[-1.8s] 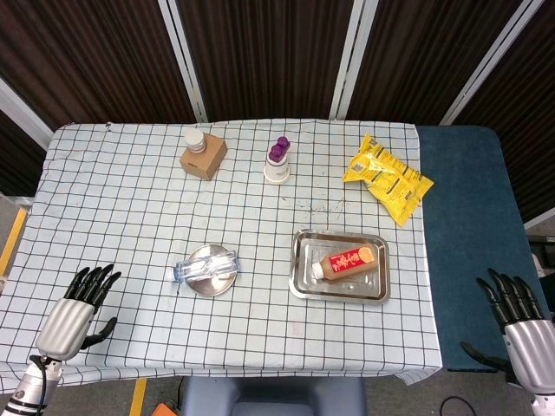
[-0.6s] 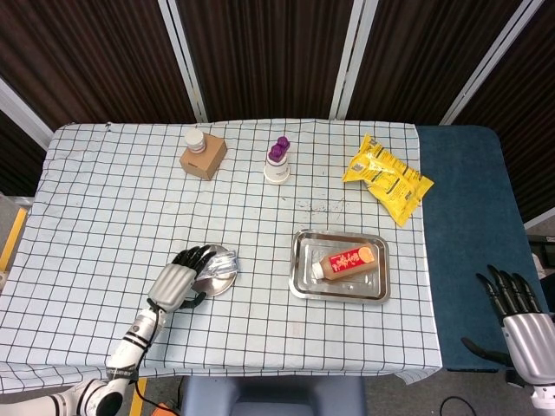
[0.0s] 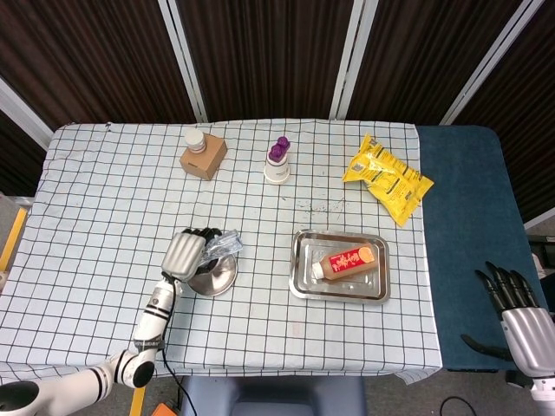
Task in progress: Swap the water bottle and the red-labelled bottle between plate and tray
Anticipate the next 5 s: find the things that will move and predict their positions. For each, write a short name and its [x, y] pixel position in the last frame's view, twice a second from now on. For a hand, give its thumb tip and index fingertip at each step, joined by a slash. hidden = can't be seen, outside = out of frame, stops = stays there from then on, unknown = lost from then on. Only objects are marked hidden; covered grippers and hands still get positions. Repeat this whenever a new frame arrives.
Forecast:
clear water bottle: [210, 250] [243, 224] [251, 223] [255, 225] stops
red-labelled brown bottle: [346, 263] [346, 263] [346, 263] [346, 263] [346, 263] [344, 261] [339, 257] [300, 289] [271, 329] [267, 315] [268, 314]
left robot hand: [217, 261]/[220, 232] [248, 235]/[254, 207] [255, 234]/[264, 200] [208, 258]/[219, 220] [132, 288]/[138, 246] [104, 297]/[105, 254] [105, 297]/[107, 254] [108, 298]/[111, 256] [105, 301]/[107, 257] [101, 302]/[101, 257] [92, 290]/[88, 245]
right robot hand: [461, 335]/[476, 270] [456, 329]/[467, 265] [456, 330]/[467, 266] [438, 320]/[441, 257] [395, 298]/[384, 241] [352, 281]/[340, 236] [331, 272]/[325, 235] [295, 304]/[288, 267] [268, 343]/[251, 310] [276, 324]/[249, 278] [268, 263]/[252, 217]

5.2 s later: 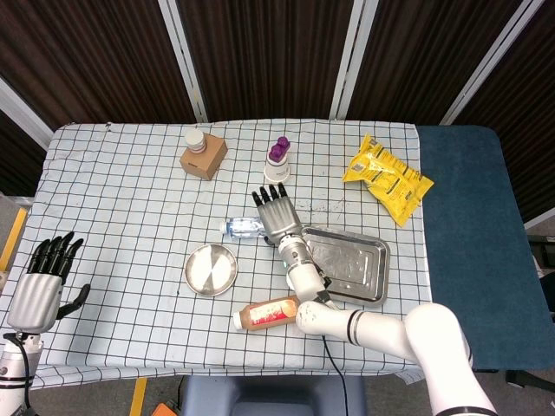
clear water bottle: [255, 227] [255, 234] [249, 227] [304, 233] [357, 251] [348, 259] stops
red-labelled brown bottle: [268, 314] [268, 314] [268, 314] [268, 314] [268, 314] [268, 314] [268, 314] [268, 314] [269, 313] [259, 301] [231, 272]
left robot hand: [88, 285]/[82, 240] [86, 283]/[82, 238] [88, 286]/[86, 241] [103, 295]/[104, 251] [117, 302]/[122, 259] [119, 306]/[125, 262] [145, 322]/[157, 280] [213, 353]/[237, 317] [254, 340]/[277, 306] [252, 317]/[270, 285] [226, 289]/[236, 257]
right robot hand: [265, 239]/[253, 192] [251, 249]/[245, 216] [245, 238]/[243, 205] [302, 246]/[301, 209] [356, 265]/[354, 229] [351, 278]/[340, 233] [382, 296]/[375, 242] [457, 327]/[465, 267] [473, 334]/[482, 273] [469, 335]/[477, 274] [466, 340]/[472, 278]

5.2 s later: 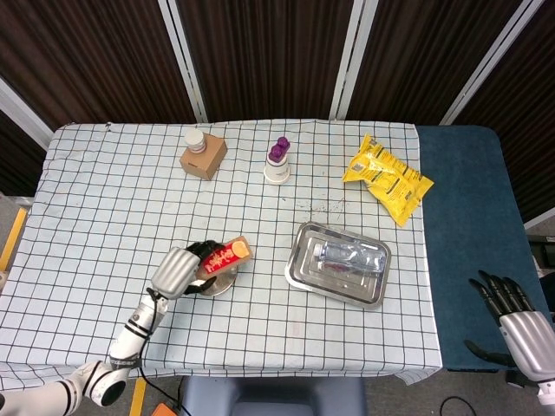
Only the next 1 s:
red-labelled brown bottle: [219, 260] [203, 267] [203, 270]
left robot hand: [215, 277]/[223, 246] [198, 284]/[206, 248] [187, 287]/[194, 246]

